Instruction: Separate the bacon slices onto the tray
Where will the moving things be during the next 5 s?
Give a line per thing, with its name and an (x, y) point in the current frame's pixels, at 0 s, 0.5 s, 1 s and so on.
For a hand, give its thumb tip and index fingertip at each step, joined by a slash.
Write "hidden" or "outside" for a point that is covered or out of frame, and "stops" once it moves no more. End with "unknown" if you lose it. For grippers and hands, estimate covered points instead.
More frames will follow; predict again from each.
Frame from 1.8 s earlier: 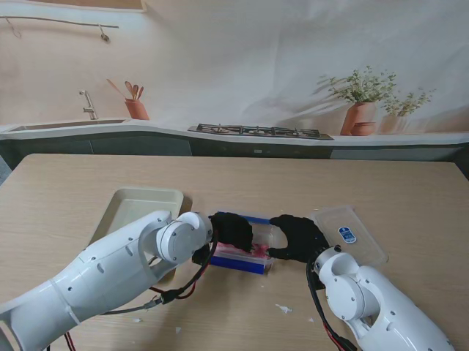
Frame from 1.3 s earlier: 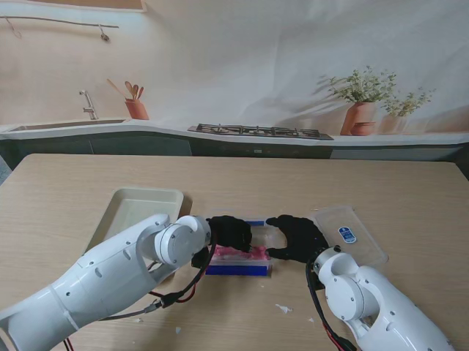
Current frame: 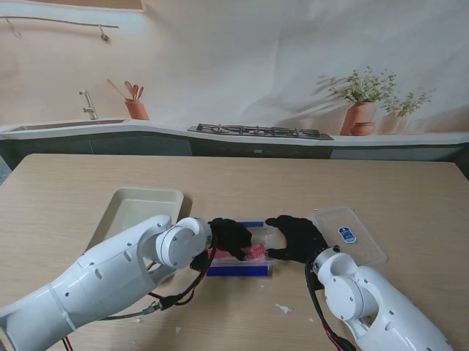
bacon slice: (236, 252) (236, 250) (237, 246) (241, 240) (246, 232) (246, 223) (226, 210) (194, 194) (150, 217) (127, 239) (121, 254)
left hand: (243, 258)/(248, 245) (242, 253)/(248, 240) (241, 248)/(249, 233) (243, 240)/(252, 224) (244, 233)/(251, 218) (243, 224)/(249, 207) (223, 210)/(229, 193) (191, 195)/(197, 178) (148, 216)/(157, 201) (125, 238)/(139, 225) (121, 252)/(138, 239)

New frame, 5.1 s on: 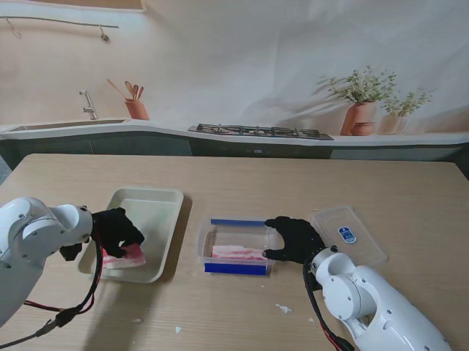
bacon slice: (122, 256) (123, 260) (126, 263) (128, 265) (128, 265) (128, 265) hidden hidden hidden hidden hidden
left hand: (122, 254)/(140, 241) (127, 258)/(143, 247) (138, 247)/(151, 229) (169, 230)/(178, 212) (226, 216)/(229, 207) (251, 227)/(251, 220) (254, 238)/(253, 232) (252, 244)/(252, 238) (252, 248)/(253, 241) (254, 250)/(254, 242) (255, 251)/(254, 243)

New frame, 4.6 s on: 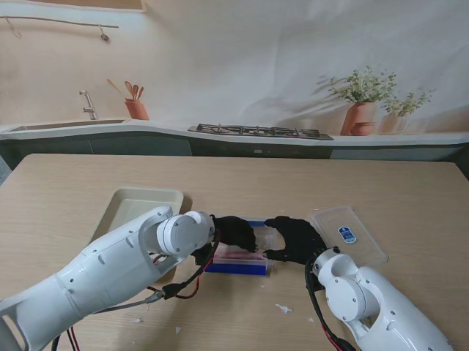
bacon slice: (239, 253) (239, 253) (239, 253) (239, 253) (239, 253) (239, 254) (238, 255) (237, 256) (236, 254) (235, 251) (233, 244)
left hand: (255, 250)/(254, 242) (255, 251)/(254, 243) (256, 253)/(253, 243) (256, 252)/(252, 243) (258, 249)/(253, 242) (255, 251)/(252, 243) (249, 254)/(251, 246) (244, 257)/(249, 250) (240, 255)/(247, 246) (237, 251)/(246, 240) (235, 241)/(245, 229)

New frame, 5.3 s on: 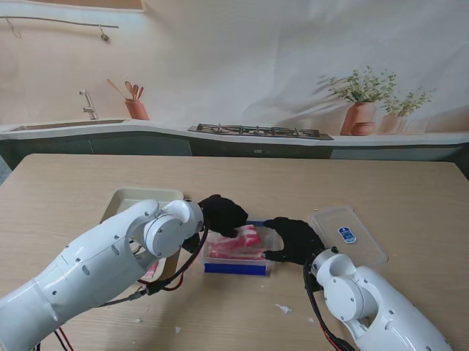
bacon slice: (233, 238) (234, 223) (209, 208) (170, 208) (144, 221) (136, 232) (132, 240) (130, 244) stops
left hand: (234, 235)/(245, 222) (232, 221)/(242, 208) (206, 204)/(216, 193) (166, 205)/(179, 192) (140, 217)/(156, 206) (134, 228)/(152, 220) (134, 238)/(151, 231) (137, 240)/(149, 227) (153, 225)/(168, 204) (200, 220)/(209, 203) (237, 233)/(241, 224)

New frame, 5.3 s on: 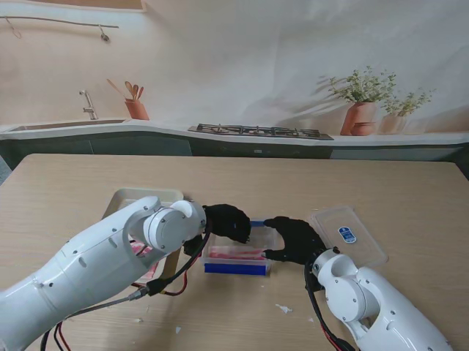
left hand: (245, 241)/(248, 235) (250, 245)/(252, 236) (255, 249)/(255, 238) (256, 249)/(255, 239) (255, 249)/(253, 239) (256, 248)/(254, 237) (256, 251)/(254, 238) (257, 253)/(253, 242) (256, 253)/(252, 243) (254, 254)/(251, 244) (248, 257)/(250, 247)

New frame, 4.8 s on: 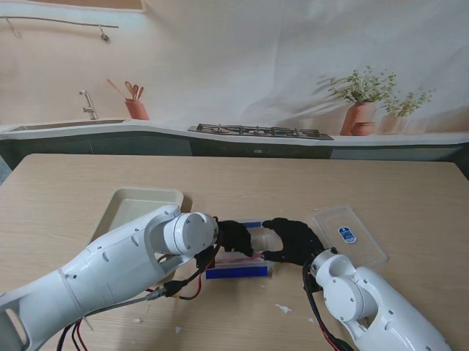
bacon slice: (237, 257) (237, 257) (234, 254) (233, 250) (233, 242) (239, 230) (245, 219) (227, 198) (191, 189) (157, 197) (136, 207)
left hand: (251, 255)/(250, 246) (243, 259)/(250, 249) (238, 257)/(247, 245) (237, 251)/(246, 238) (236, 241)/(246, 226) (239, 228)/(249, 210) (243, 216)/(249, 196) (225, 195)/(231, 174) (190, 185)/(198, 167) (157, 193)/(169, 178) (138, 203)/(152, 192)

